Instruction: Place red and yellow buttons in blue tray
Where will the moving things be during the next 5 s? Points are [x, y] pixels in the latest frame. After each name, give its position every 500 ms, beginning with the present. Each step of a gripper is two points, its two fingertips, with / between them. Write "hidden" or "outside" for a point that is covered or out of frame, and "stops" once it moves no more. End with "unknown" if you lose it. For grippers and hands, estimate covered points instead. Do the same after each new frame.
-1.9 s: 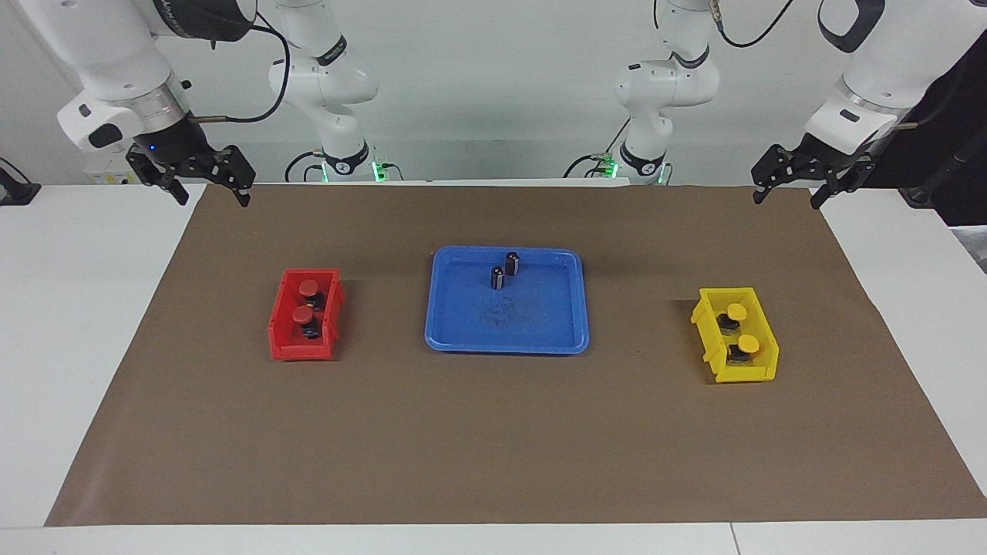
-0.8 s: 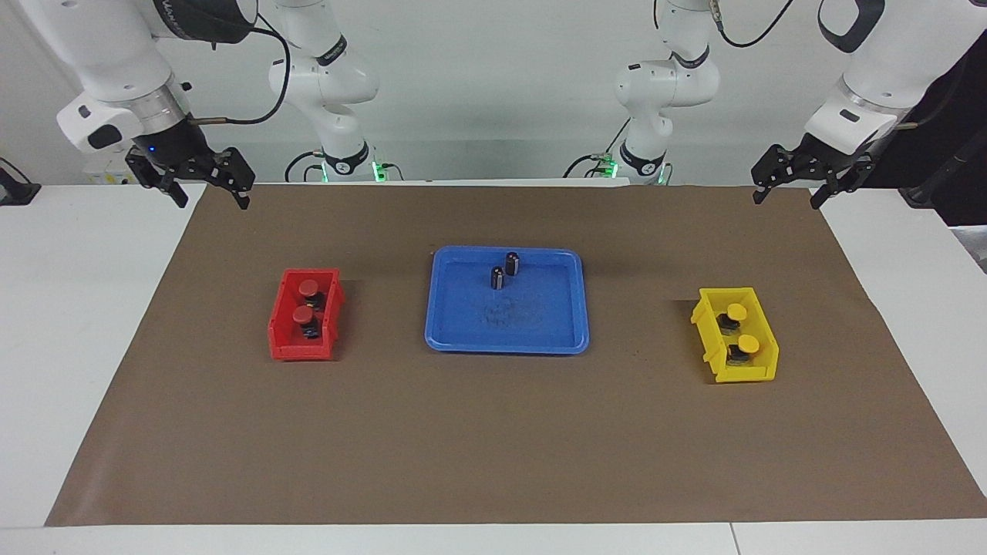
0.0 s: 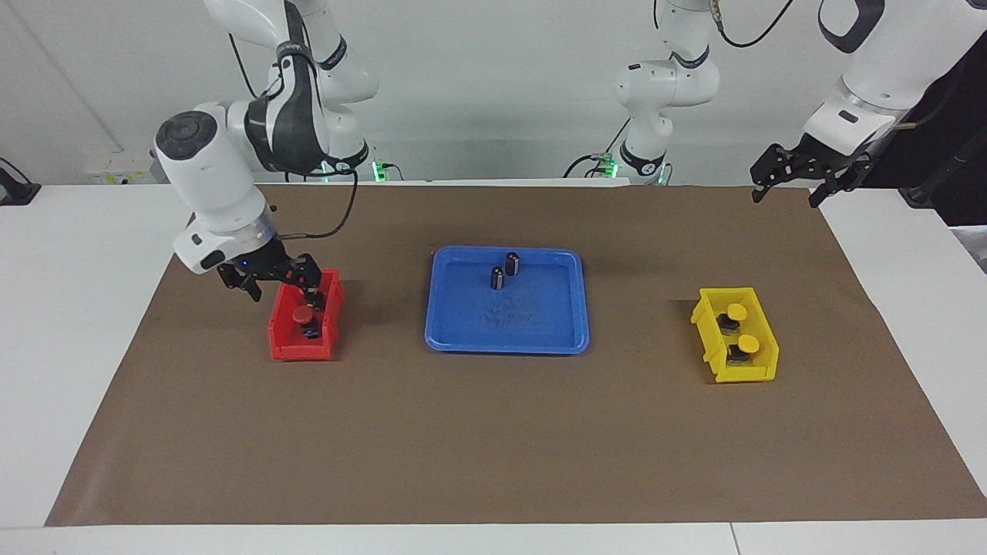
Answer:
red button: [305, 321] [305, 321] [305, 321] [305, 321] [302, 304] [391, 306] [481, 308] [497, 309] stops
yellow button: [743, 348] [743, 348] [743, 348] [743, 348] [743, 348] [743, 348] [743, 348] [743, 348] [757, 341] [705, 331] [577, 323]
robot's left gripper: [760, 199]/[813, 203] [765, 197]/[817, 200] [762, 197]/[814, 200] [757, 198]/[810, 202] [754, 263]/[793, 265] [739, 336]/[771, 338] [741, 343]/[772, 344] [735, 353]/[766, 353] [748, 356]/[765, 356] [718, 340]/[736, 338] [561, 330]/[578, 328]
robot's right gripper: [260, 299]/[309, 299] [283, 313]/[318, 314] [289, 319]/[320, 320] [296, 321]/[315, 321] [292, 304]/[314, 303] [435, 304]/[455, 304] [490, 306]/[509, 307] [483, 308]/[512, 310] [400, 319]/[437, 321] [289, 280]/[325, 278] [290, 289]/[320, 288]

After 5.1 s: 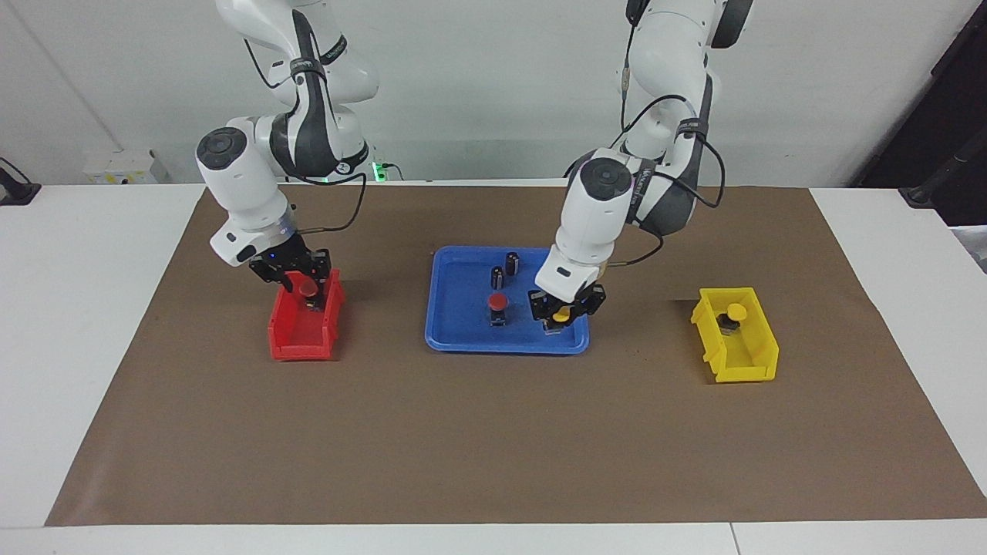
red button: [311, 293] [311, 293] [310, 291] [306, 285] [388, 291] [432, 303] [451, 309] stops
yellow button: [558, 319] [537, 314] stops
yellow button: [733, 318] [733, 318] [733, 318] [733, 318] [733, 318] [733, 318] [733, 318] [723, 310] [687, 295] [588, 310] [572, 310]
robot's left gripper: [549, 328]/[565, 326] [528, 324]/[543, 322] [524, 319]/[560, 316] [665, 307]/[709, 306] [735, 317]/[769, 314] [728, 310]/[757, 308] [724, 316]/[753, 314] [737, 310]/[756, 309] [666, 295]/[686, 292] [580, 311]/[598, 310] [564, 310]/[582, 308]
robot's right gripper: [292, 291]/[321, 289] [294, 294]/[322, 292] [301, 295]/[321, 293] [293, 286]/[312, 284] [377, 289]/[398, 289] [443, 302]/[463, 302] [446, 308]/[465, 308] [440, 308]/[473, 307] [383, 298]/[430, 303] [258, 246]/[310, 251] [210, 210]/[262, 213]

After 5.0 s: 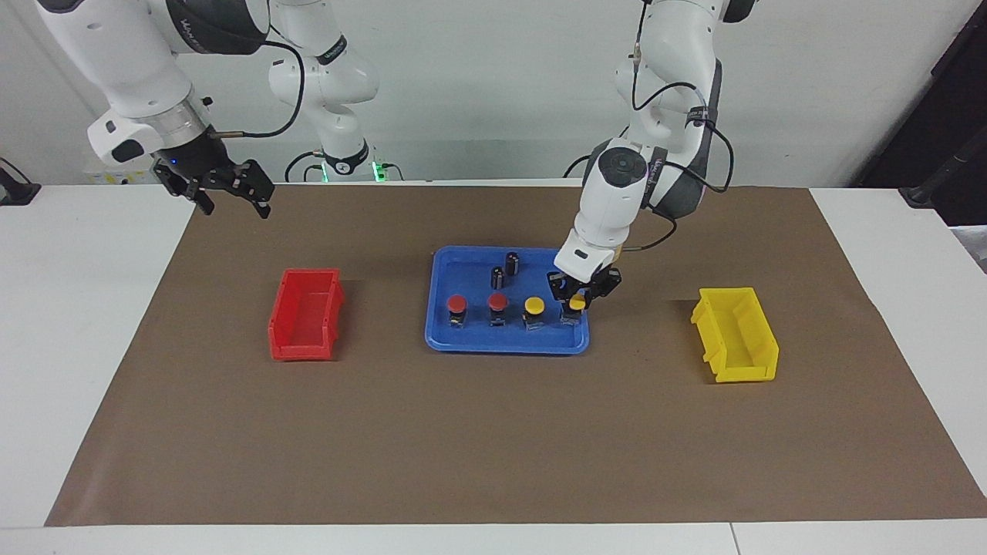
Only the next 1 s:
robot's left gripper: [565, 310]/[583, 308] [557, 313]/[582, 311] [578, 300]/[622, 298]
robot's right gripper: [211, 211]/[264, 214] [184, 203]/[238, 204] [188, 204]/[242, 205]

